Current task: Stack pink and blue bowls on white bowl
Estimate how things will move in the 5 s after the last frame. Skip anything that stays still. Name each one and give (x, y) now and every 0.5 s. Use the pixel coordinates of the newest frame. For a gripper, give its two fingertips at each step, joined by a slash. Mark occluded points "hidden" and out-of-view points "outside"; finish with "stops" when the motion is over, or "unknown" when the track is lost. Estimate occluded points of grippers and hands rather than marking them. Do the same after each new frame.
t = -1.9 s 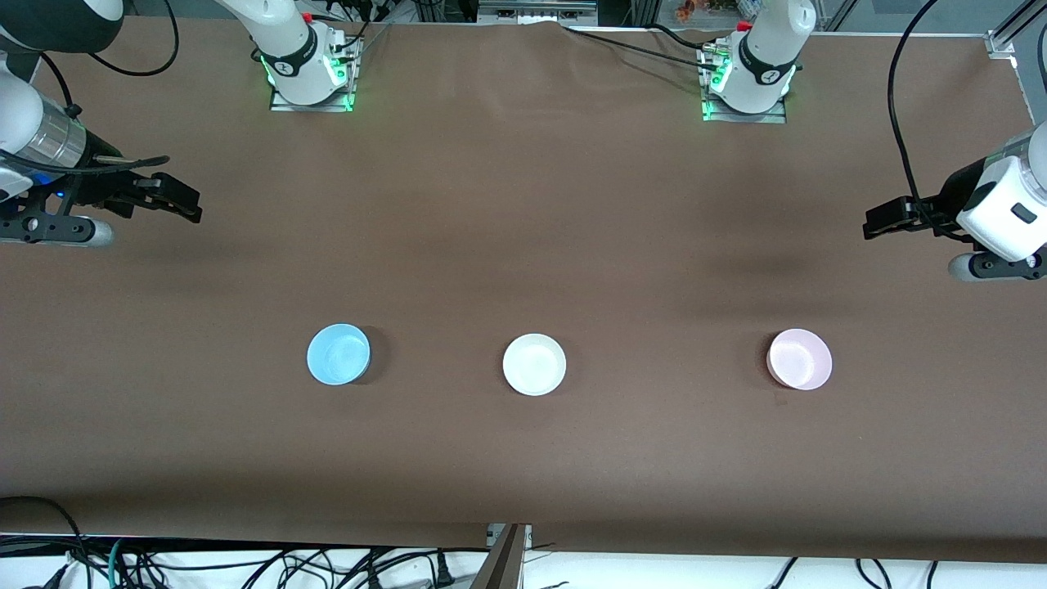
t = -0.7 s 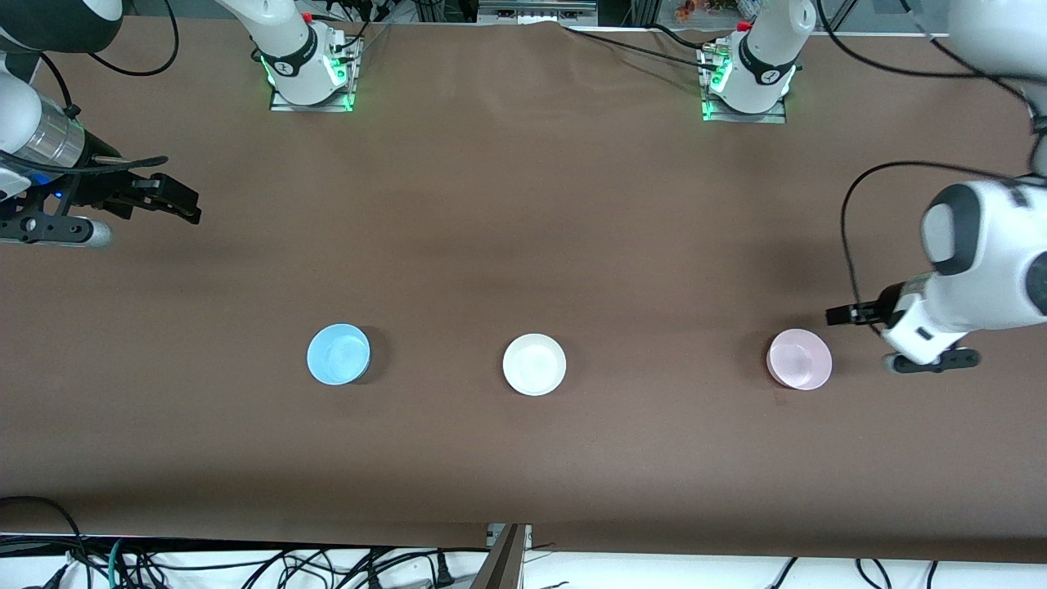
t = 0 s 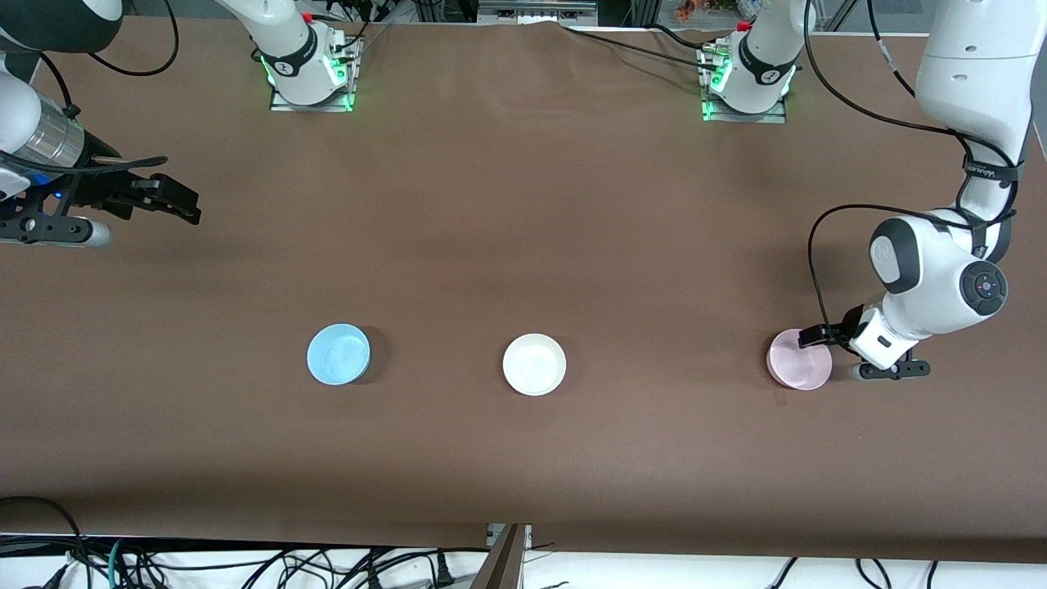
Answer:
pink bowl: (800, 358) (800, 358) (795, 354) (754, 363) (636, 355) (563, 350) (538, 355) (535, 358) stops
robot's left gripper: (800, 345)/(841, 342) (804, 350)/(827, 349) (813, 352)/(819, 352) (790, 362)/(792, 362) (652, 350)/(653, 349) (581, 343)/(582, 343) (560, 347)/(561, 347) stops
robot's right gripper: (133, 214)/(195, 219) (133, 215)/(195, 220) (133, 216)/(195, 221) (133, 216)/(194, 221) (132, 218)/(194, 222) (130, 219)/(192, 223) (128, 220)/(190, 225) (127, 222)/(189, 227) (127, 222)/(188, 228) (125, 223)/(187, 228) (120, 230)/(182, 236)

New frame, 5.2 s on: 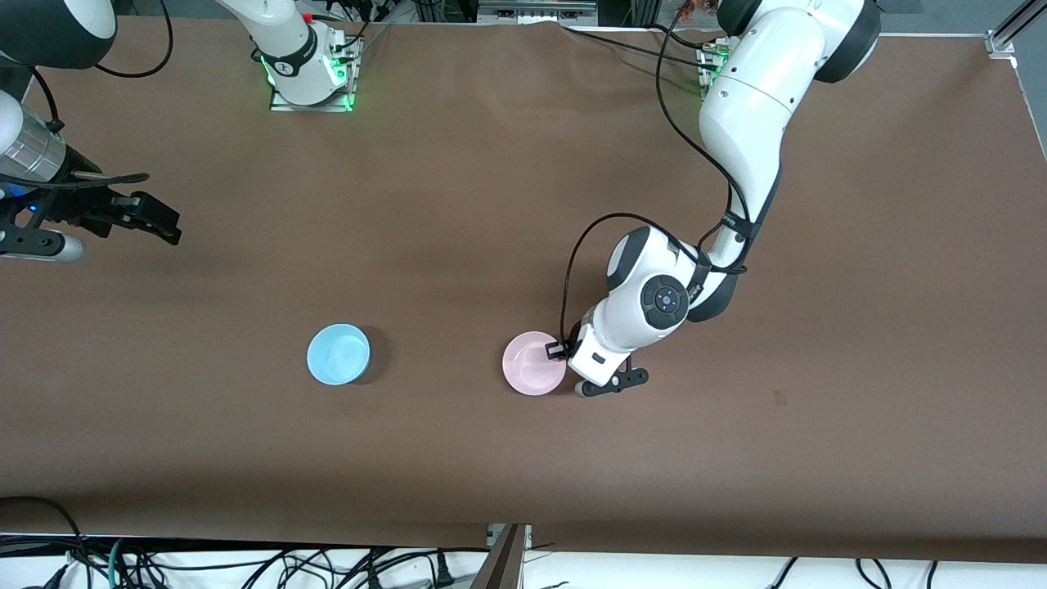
blue bowl: (339, 353) (339, 353) (339, 353) (339, 353) (339, 353) (339, 354) (353, 360) (430, 362) (522, 361) (533, 360) (535, 361)
robot's left gripper: (555, 356)/(561, 354) (555, 364)/(589, 352) (687, 345)/(737, 333) (837, 283)/(896, 279) (876, 220)/(939, 216) (869, 222)/(931, 219) (871, 224)/(933, 221) (869, 229)/(931, 226) stops
robot's right gripper: (112, 232)/(175, 239) (118, 237)/(180, 244) (133, 246)/(194, 251) (193, 301)/(247, 301) (272, 348)/(315, 347) (299, 354)/(326, 353) (321, 359)/(322, 359) (406, 348)/(407, 348) (500, 342)/(500, 342) (513, 340)/(514, 340) (511, 343)/(511, 343)

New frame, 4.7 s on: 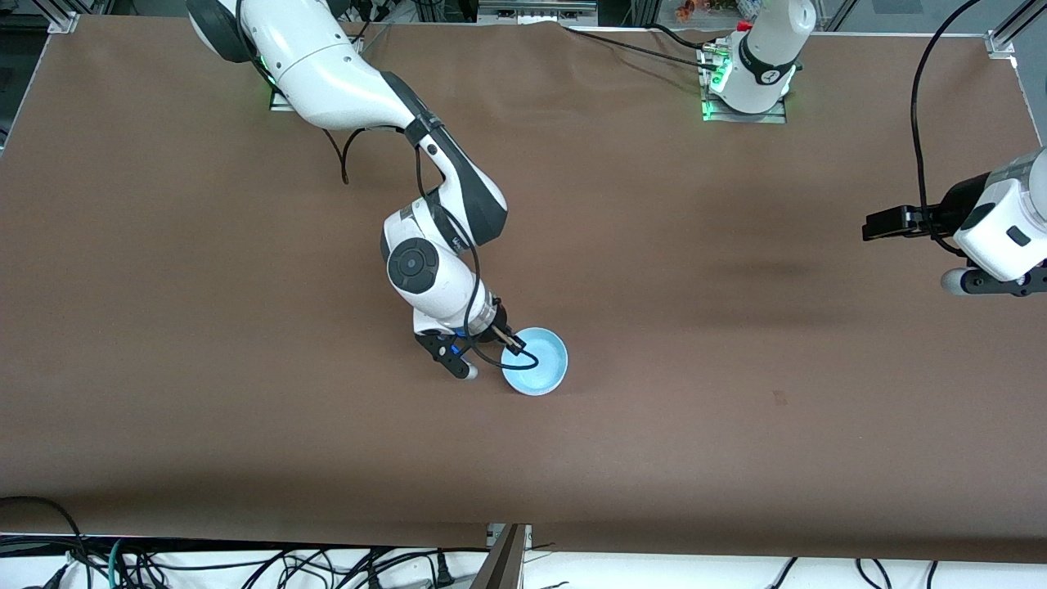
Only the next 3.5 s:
robot's right gripper: (512, 342)/(513, 342) (511, 343)/(512, 343) (513, 343)/(514, 343) (510, 343)/(514, 345) (499, 340)/(519, 355) (464, 348)/(497, 371) (280, 311)/(330, 326) (156, 238)/(216, 240)

